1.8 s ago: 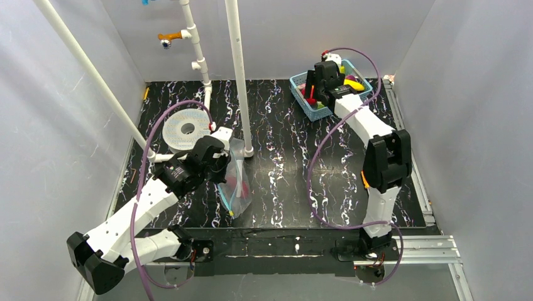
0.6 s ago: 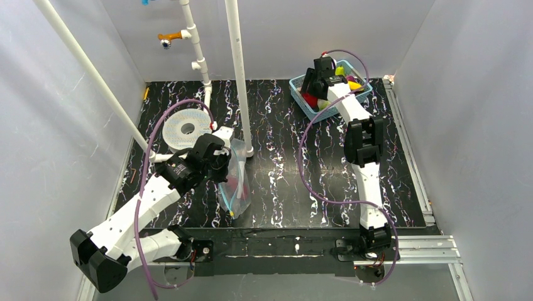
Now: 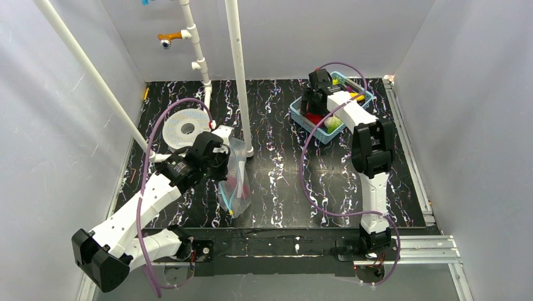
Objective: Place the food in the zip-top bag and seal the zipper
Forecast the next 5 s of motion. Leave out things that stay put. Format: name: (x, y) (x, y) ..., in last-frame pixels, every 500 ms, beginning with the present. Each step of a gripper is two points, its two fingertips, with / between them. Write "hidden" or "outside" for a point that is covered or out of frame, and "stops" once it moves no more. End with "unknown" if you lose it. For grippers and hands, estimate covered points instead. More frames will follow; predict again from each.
clear zip-top bag: (234, 180) (234, 180) (202, 170) (215, 185) (223, 188) (229, 185) (230, 186) (230, 188) (231, 188) (235, 190) (237, 190)
red tomato: (315, 118) (314, 121) (314, 127) (316, 125) (308, 132) (296, 145) (274, 163) (255, 178) (260, 181) (258, 169) (257, 165)
large yellow banana: (348, 98) (344, 99) (341, 103) hidden hidden (339, 105) stops
dark red sweet potato: (238, 186) (238, 186) (204, 175) (208, 191) (213, 196) (220, 195) (222, 195) (221, 195) (218, 195) (228, 201) (232, 202)
robot's left gripper: (227, 171)/(227, 171) (225, 171)/(225, 171) (202, 161)/(202, 161) (232, 180)/(232, 180) (238, 179)/(238, 179) (247, 179)/(247, 179) stops
robot's right gripper: (305, 115)/(323, 117) (308, 119)/(320, 120) (308, 122)/(320, 123) (311, 116)/(324, 117) (315, 119)/(329, 120) (305, 130)/(318, 129) (264, 170)/(271, 161) (253, 175)/(261, 168) (255, 178)/(266, 172) (254, 167)/(267, 162) (250, 163)/(264, 158)

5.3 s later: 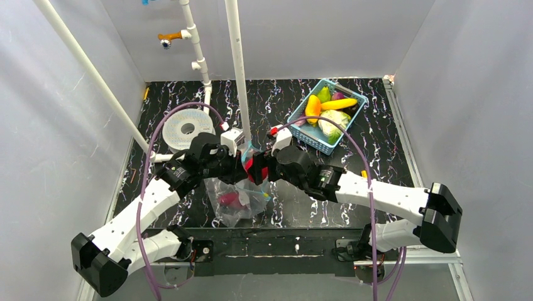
clear zip-top bag: (237, 189) (233, 184) (232, 183) (231, 182) (230, 182) (230, 184) (229, 186) (225, 188) (222, 189) (221, 185) (220, 183)
red tomato: (257, 168) (236, 186) (236, 185) (235, 184) (234, 184) (236, 187) (235, 190) (227, 193) (224, 192) (222, 189) (219, 188)
orange-yellow mango: (313, 109) (313, 109) (313, 109) (313, 109) hidden hidden hidden (282, 170) (251, 180) (249, 174) (246, 176)
dark red sweet potato: (230, 200) (225, 199) (225, 199) (224, 198) (223, 197) (222, 198) (218, 198) (212, 200) (210, 200) (207, 196) (206, 193)
robot's left gripper: (247, 174)/(247, 174) (242, 169)/(242, 169) (240, 168)/(240, 168) (239, 168)/(239, 168) (237, 168)/(237, 168) (237, 169)/(237, 169) (233, 175)/(233, 175) (232, 174)/(232, 174) stops
robot's right gripper: (249, 169)/(270, 160) (254, 161)/(277, 151) (289, 146)/(312, 146) (304, 115)/(328, 115) (304, 112)/(325, 108) (311, 113)/(318, 111) (314, 118)/(326, 117) (276, 182)/(284, 180) (249, 184)/(256, 179) (240, 183)/(249, 182) (236, 173)/(246, 170)

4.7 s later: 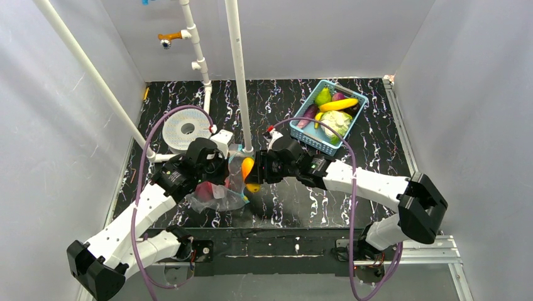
clear zip-top bag: (220, 182) (220, 183) (220, 184) (220, 184) (219, 183) (221, 177) (219, 177) (221, 183) (226, 186) (229, 190) (215, 179)
red tomato: (220, 186) (219, 189) (217, 191) (217, 193) (215, 193) (216, 187) (216, 184) (221, 188) (227, 191) (236, 200) (219, 189)
orange-yellow mango: (251, 175) (243, 177) (236, 180) (231, 180) (230, 183) (228, 182) (226, 186) (227, 194) (232, 199) (239, 206) (224, 194)
dark red sweet potato: (206, 193) (206, 194) (206, 195) (206, 195) (205, 195) hidden (207, 190) hidden hidden (248, 202) hidden
robot's left gripper: (229, 172)/(229, 172) (227, 172)/(227, 172) (227, 171)/(227, 171) (226, 171)/(226, 171) (227, 171)/(227, 171) (217, 158)/(217, 158) (218, 172)/(218, 172) (223, 180)/(223, 180) (225, 177)/(225, 177) (217, 173)/(217, 173) (223, 168)/(223, 168)
robot's right gripper: (246, 180)/(256, 179) (231, 171)/(241, 168) (227, 168)/(244, 161) (236, 166)/(253, 157) (237, 179)/(248, 176) (231, 174)/(232, 174) (235, 190)/(237, 189) (232, 199)/(246, 193) (236, 212)/(241, 209) (228, 183)/(228, 183) (245, 184)/(248, 183)

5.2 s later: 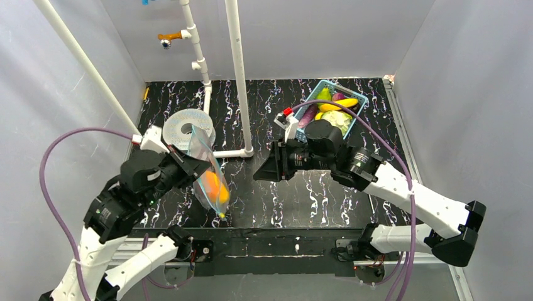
clear zip-top bag: (208, 173) (226, 176) (236, 175) (229, 177) (219, 183) stops
red tomato: (209, 182) (231, 185) (239, 183) (228, 180) (206, 185) stops
orange-yellow mango: (216, 188) (239, 190) (245, 189) (236, 187) (222, 191) stops
purple eggplant: (307, 116) (307, 116) (307, 116) (307, 116) (307, 116) (307, 116) (308, 116) (308, 116) (300, 123) (257, 170) (236, 183)
robot's left gripper: (211, 163)/(211, 163) (225, 174)/(225, 174) (233, 163)/(233, 163) (217, 163)/(217, 163) (221, 171)/(221, 171) (222, 173)/(222, 173) (222, 172)/(222, 172) stops
robot's right gripper: (253, 175)/(258, 173) (261, 178)/(268, 175) (285, 148)/(301, 148) (301, 128)/(317, 132) (303, 116)/(312, 121) (300, 120)/(309, 126) (299, 124)/(307, 129) (305, 115)/(311, 118) (294, 141)/(300, 143) (258, 185)/(262, 185) (234, 199)/(237, 201)

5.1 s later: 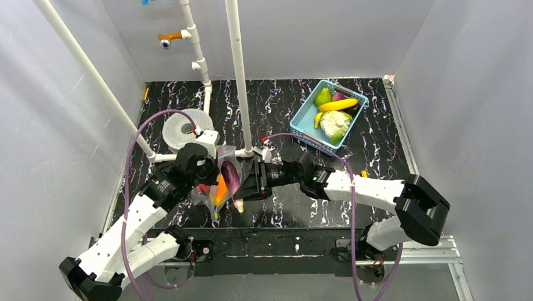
purple eggplant: (233, 184) (232, 179) (225, 176) (222, 178) (222, 178) (222, 178) (223, 178) stops
large yellow banana: (339, 105) (339, 105) (339, 105) (339, 105) (339, 105) (337, 105) (334, 106) (328, 105) (326, 105) (302, 150) (283, 173)
robot's right gripper: (233, 196)/(237, 199) (231, 190)/(236, 193) (222, 172)/(236, 174) (247, 169)/(265, 164) (298, 150)/(320, 150) (323, 121)/(345, 127) (339, 92)/(354, 105) (331, 101)/(337, 107) (339, 79)/(346, 85) (298, 150)/(306, 151) (277, 163)/(285, 159)

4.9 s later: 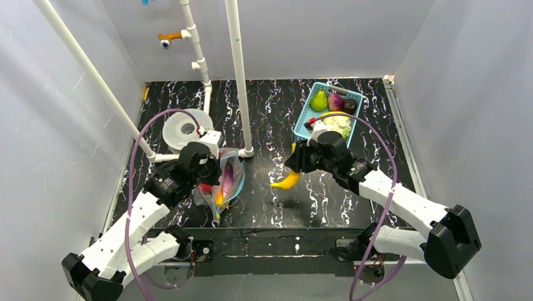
large yellow banana: (290, 175) (256, 164) (234, 159) (220, 162) (234, 182) (234, 185) (233, 185) (231, 186) (231, 185) (222, 172) (222, 175)
robot's right gripper: (285, 162)/(293, 160) (249, 150)/(257, 143) (228, 142)/(235, 132) (216, 137)/(226, 129) (223, 150)/(242, 141) (238, 177)/(245, 169) (236, 196)/(246, 185) (235, 198)/(245, 190) (236, 193)/(240, 190) (225, 176)/(229, 173) (220, 181)/(228, 175)

